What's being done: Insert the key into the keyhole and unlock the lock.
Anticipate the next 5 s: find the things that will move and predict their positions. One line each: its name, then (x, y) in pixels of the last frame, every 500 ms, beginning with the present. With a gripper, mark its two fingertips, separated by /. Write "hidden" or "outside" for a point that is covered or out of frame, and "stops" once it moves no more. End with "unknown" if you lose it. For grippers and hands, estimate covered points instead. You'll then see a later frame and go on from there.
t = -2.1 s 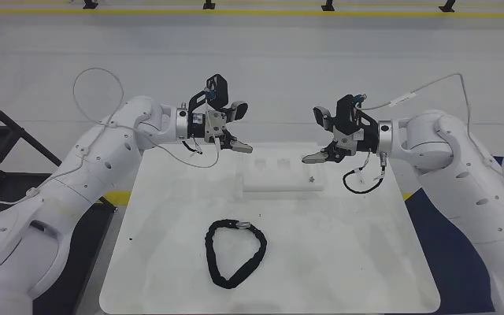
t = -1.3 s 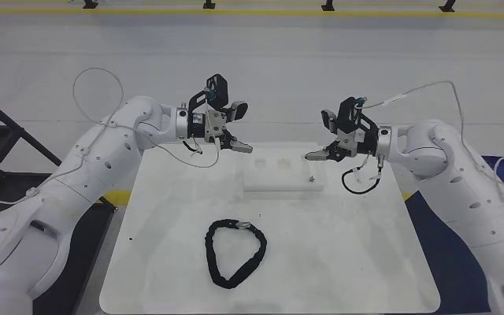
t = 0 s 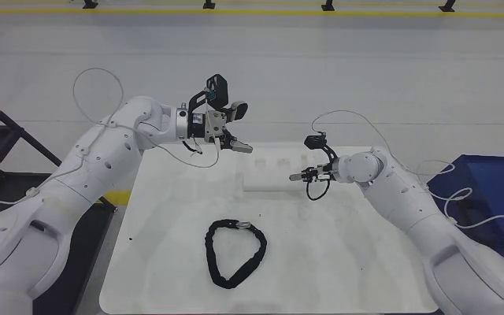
small silver key: hidden hidden hidden hidden hidden hidden hidden (303, 171) (300, 175) (320, 168) (320, 168)
robot's right gripper: (289, 178)/(317, 174) (289, 178)/(317, 174) (286, 181)/(319, 178) (299, 179)/(315, 178) (304, 181)/(314, 181) (311, 181)/(312, 181) (309, 174)/(310, 174) (302, 171)/(303, 171) (302, 175)/(302, 175) (321, 169)/(322, 169) (321, 169)/(321, 169)

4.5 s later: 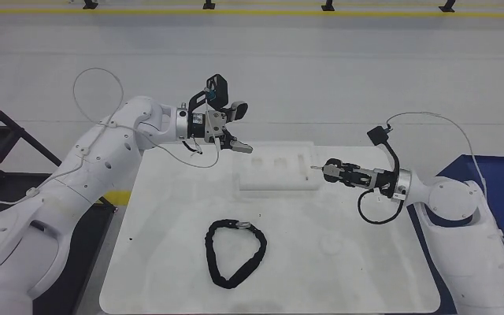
black chain lock: (235, 252) (235, 252) (235, 252) (235, 252) (235, 252) (235, 252) (235, 252) (235, 252) (235, 252) (238, 250) (245, 242)
robot's left gripper: (247, 108)/(252, 153) (247, 109)/(252, 154) (233, 143)/(238, 183) (234, 177)/(233, 219) (236, 196)/(231, 237) (237, 198)/(233, 239) (238, 206)/(228, 248) (242, 207)/(230, 248) (244, 219)/(240, 235) (249, 218)/(249, 220) (264, 211)/(263, 213)

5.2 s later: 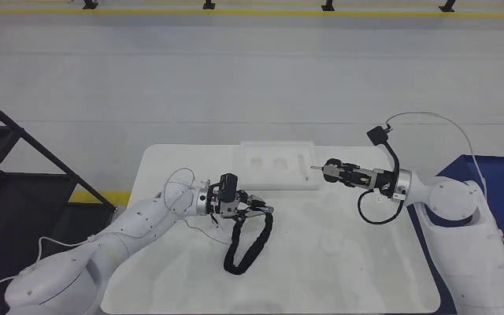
small silver key: (320, 168) (320, 168) (319, 170) (315, 181) (312, 191) (308, 200) (308, 201) (307, 200) (306, 201) (306, 201) (311, 212)
black chain lock: (249, 237) (258, 221) (266, 209) (271, 210) (276, 210) (280, 214) (283, 212) (281, 211) stops
robot's left gripper: (266, 207)/(266, 209) (271, 196)/(271, 199) (271, 190)/(271, 192) (271, 191)/(271, 194) (282, 195)/(282, 198) (290, 196)/(290, 199) (292, 197)/(292, 199) (291, 196)/(291, 198) (290, 195)/(290, 198) (290, 197)/(290, 200) (288, 200)/(288, 203)
robot's right gripper: (321, 169)/(321, 169) (321, 169)/(321, 169) (321, 169)/(321, 169) (319, 176)/(319, 176) (314, 199)/(315, 199) (309, 201)/(310, 201) (307, 202)/(308, 201) (307, 202)/(307, 202) (307, 203)/(307, 203) (305, 206)/(305, 206) (310, 213)/(310, 213)

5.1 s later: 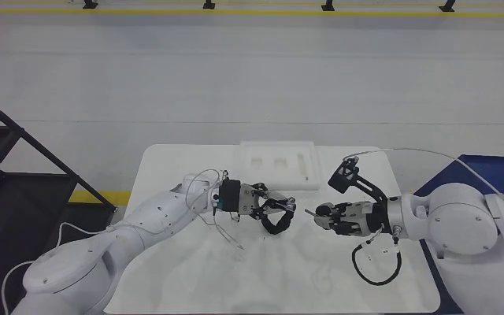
small silver key: (313, 215) (312, 217) (309, 226) (301, 234) (297, 227) (295, 225) (294, 224) (293, 224) stops
robot's left gripper: (288, 203)/(288, 206) (288, 207)/(287, 209) (286, 210)/(286, 213) (278, 212)/(278, 215) (278, 214)/(278, 216) stops
robot's right gripper: (314, 220)/(314, 220) (315, 222)/(315, 222) (311, 231)/(311, 231) (301, 239)/(302, 239) (297, 231)/(298, 230) (297, 229)/(298, 228) (296, 230)/(296, 229) (294, 231)/(294, 231) (294, 231)/(294, 230) (294, 229)/(295, 229) (293, 226)/(294, 225)

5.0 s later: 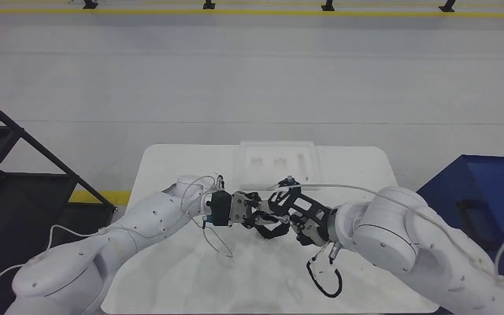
small silver key: (291, 221) (290, 220) (290, 220) (303, 237) (316, 254) (318, 258) stops
black chain lock: (272, 221) (272, 222) (273, 222) (269, 218) (264, 215) (261, 215) (261, 217) (265, 221) (272, 226) (273, 225) (269, 221)
robot's left gripper: (280, 216)/(280, 219) (281, 218)/(281, 220) (282, 219)/(282, 221) (281, 213)/(281, 215) (269, 198)/(269, 201) (263, 203)/(263, 205) (262, 208)/(262, 211) (273, 213)/(273, 215) (283, 219)/(283, 221) (282, 217)/(282, 219) (266, 202)/(266, 204)
robot's right gripper: (293, 226)/(294, 226) (293, 225)/(293, 225) (291, 225)/(292, 224) (287, 223)/(295, 213) (288, 211)/(313, 190) (298, 228)/(331, 204) (303, 245)/(331, 220) (290, 247)/(298, 230) (282, 230)/(282, 230) (283, 229)/(283, 228) (307, 225)/(307, 225)

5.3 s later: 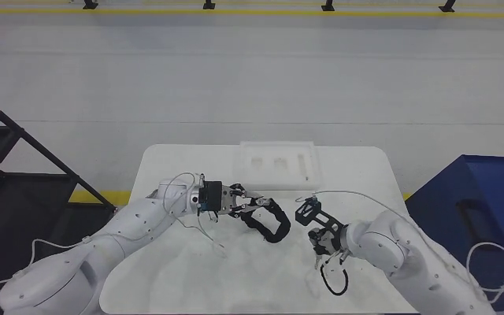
small silver key: (318, 258) (318, 258) (318, 258) (318, 258) (318, 258) (316, 258) (310, 233) (306, 206) (306, 193) (308, 187) (310, 179)
black chain lock: (266, 219) (264, 220) (263, 220) (263, 220) (263, 220) (263, 220) (263, 220) (263, 220) (248, 213) (229, 209) (232, 216)
robot's left gripper: (264, 200)/(264, 203) (256, 202)/(256, 205) (256, 202)/(256, 205) (256, 202)/(256, 205) (256, 202)/(256, 205) (256, 202)/(256, 205) (256, 202)/(256, 205) (257, 203)/(257, 205) (243, 195)/(243, 197) (224, 193)/(224, 195) (224, 193)/(225, 195)
robot's right gripper: (310, 242)/(310, 242) (316, 247)/(316, 247) (318, 247)/(318, 247) (316, 262)/(324, 246) (316, 258)/(321, 248) (318, 249)/(318, 249) (309, 229)/(309, 229) (310, 194)/(310, 194) (310, 182)/(310, 182) (310, 182)/(310, 182) (312, 166)/(312, 166)

